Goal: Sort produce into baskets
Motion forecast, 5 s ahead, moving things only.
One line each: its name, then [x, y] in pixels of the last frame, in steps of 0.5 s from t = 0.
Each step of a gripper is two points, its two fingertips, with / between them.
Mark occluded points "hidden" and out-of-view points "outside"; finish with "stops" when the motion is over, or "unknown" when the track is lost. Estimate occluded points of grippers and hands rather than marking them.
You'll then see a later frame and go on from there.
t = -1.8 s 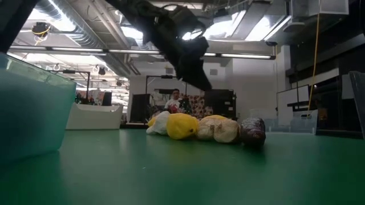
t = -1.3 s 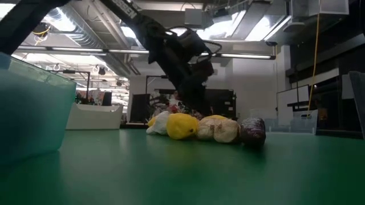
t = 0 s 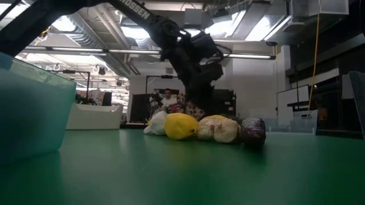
slender dark eggplant: [220, 121] [244, 73] hidden hidden hidden hidden hidden hidden hidden hidden [250, 97]
robot's left gripper: [216, 115]/[217, 115] [232, 66]/[233, 65] [225, 10]/[225, 10] [246, 74]/[249, 73] [220, 70]/[226, 67] [199, 18]/[203, 9] [194, 18]/[196, 10] [195, 19]/[196, 11] [194, 19]/[196, 11] [193, 20]/[194, 12] [192, 21]/[194, 13]
robot's right gripper: outside outside/[325, 9] [288, 13]/[297, 28] [302, 7]/[306, 26] [280, 63]/[297, 70] [250, 97]/[268, 101] [243, 127]/[262, 128] [241, 134]/[259, 135] [246, 138]/[253, 138] [249, 138]/[251, 138] [256, 115]/[258, 115]

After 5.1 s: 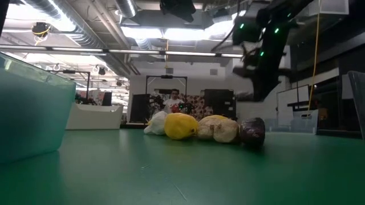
slender dark eggplant: [250, 97] [277, 92] [281, 100] [282, 108] [276, 115] [279, 125] stops
purple eggplant: [253, 132] [253, 132] [253, 132] [253, 132] [253, 132] [253, 132] [253, 132] [253, 133] [246, 132] [227, 131] [225, 123]
large yellow lemon: [181, 126] [181, 126] [181, 126] [181, 126] [181, 126] [181, 126] [181, 126] [181, 126] [176, 126] [164, 126] [159, 125]
beige garlic bulb: [226, 131] [226, 131] [226, 131] [226, 131] [226, 131] [226, 131] [226, 131] [226, 131] [216, 131] [190, 130] [178, 130]
beige garlic bulb: [208, 129] [208, 129] [208, 129] [208, 129] [208, 129] [208, 129] [208, 129] [208, 129] [205, 129] [198, 128] [197, 128]
robot's left gripper: [192, 21]/[194, 13] [192, 21]/[193, 13] [192, 21]/[193, 13] [192, 21]/[193, 13] [192, 21]/[193, 13] [189, 22]/[189, 14] [220, 38]/[224, 28] [243, 106]/[260, 103] [245, 127]/[264, 132] [219, 120]/[235, 127] [213, 134]/[224, 138]
robot's right gripper: [259, 106]/[261, 106] [294, 98]/[295, 97] [304, 100]/[304, 99] [305, 107]/[305, 106] [298, 110]/[296, 106] [284, 100]/[283, 99] [286, 41]/[281, 50] [294, 29]/[289, 39] [302, 53]/[296, 62] [300, 57]/[295, 66] [300, 57]/[295, 66]

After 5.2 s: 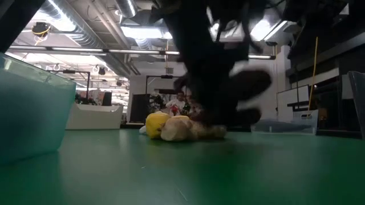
purple eggplant: [228, 117] [220, 16] [211, 11] [214, 19] [218, 23] [218, 24] [218, 27] [227, 49] [237, 70] [257, 87] [263, 83]
robot's left gripper: [224, 120]/[233, 123] [232, 29]/[242, 26] [254, 3]/outside [235, 12]/[237, 4] [226, 19]/[228, 11] [225, 23]/[227, 15] [226, 27]/[228, 19] [226, 30]/[228, 22] [197, 54]/[200, 43] [184, 67]/[187, 58] [182, 69]/[185, 60]
robot's right gripper: [297, 52]/[291, 62] outside/[292, 8] [297, 1]/[286, 14] [259, 9]/[253, 19] [246, 11]/[237, 29] outside/[226, 20] [222, 3]/[215, 20] [219, 13]/[216, 20] [220, 40]/[219, 46] [249, 83]/[254, 82] [249, 74]/[254, 74]

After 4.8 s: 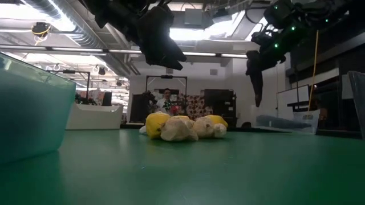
purple eggplant: [256, 81] [273, 87] [279, 105] [276, 119] [275, 125] stops
large yellow lemon: [159, 125] [159, 125] [159, 125] [159, 125] [159, 125] [172, 126] stops
beige garlic bulb: [177, 130] [177, 130] [177, 130] [177, 130] [177, 130] [189, 131] stops
robot's left gripper: [182, 69]/[185, 60] [182, 69]/[185, 60] [179, 72]/[182, 64] [168, 84]/[170, 80] [162, 115]/[167, 117] [156, 132]/[159, 134] [163, 127]/[165, 129] [160, 130]/[162, 130] [173, 112]/[180, 108] [174, 121]/[184, 122] [163, 120]/[171, 124]
robot's right gripper: [248, 77]/[253, 77] [264, 86]/[269, 82] [270, 107]/[275, 101] [262, 94]/[270, 88] [261, 80]/[269, 77] [263, 82]/[271, 78] [264, 83]/[272, 80] [262, 83]/[270, 81] stops

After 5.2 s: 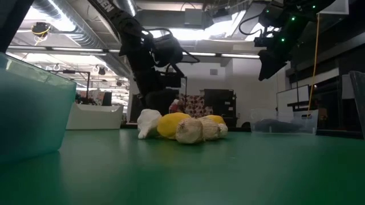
yellow lemon: hidden hidden [175, 95] [269, 39] [325, 6] hidden hidden hidden hidden hidden hidden
robot's left gripper: [161, 124]/[168, 129] [161, 126]/[166, 129] [176, 98]/[183, 97] outside outside outside outside [256, 21]/[265, 15] [211, 102]/[220, 104] [216, 119]/[224, 121] [209, 134]/[217, 136]
robot's right gripper: [262, 83]/[268, 82] [263, 85]/[270, 83] [264, 65]/[271, 66] [273, 51]/[281, 54] [278, 55]/[285, 57] [279, 55]/[286, 57] [281, 57]/[288, 60] [284, 60]/[291, 62] stops

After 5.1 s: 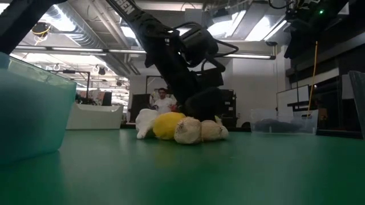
yellow lemon: hidden [224, 96] [275, 8] hidden hidden hidden hidden hidden hidden hidden hidden
robot's left gripper: [210, 134]/[217, 136] [229, 104]/[237, 103] [288, 9]/outside outside outside outside outside outside outside outside outside
robot's right gripper: [287, 61]/[293, 63] [287, 61]/[293, 63] [287, 61]/[293, 63] [286, 61]/[293, 63] [289, 63]/[296, 65] [290, 63]/[296, 66] [290, 63]/[297, 66] [293, 65]/[299, 67] [295, 64]/[301, 67] [296, 64]/[301, 67] [293, 63]/[298, 65]

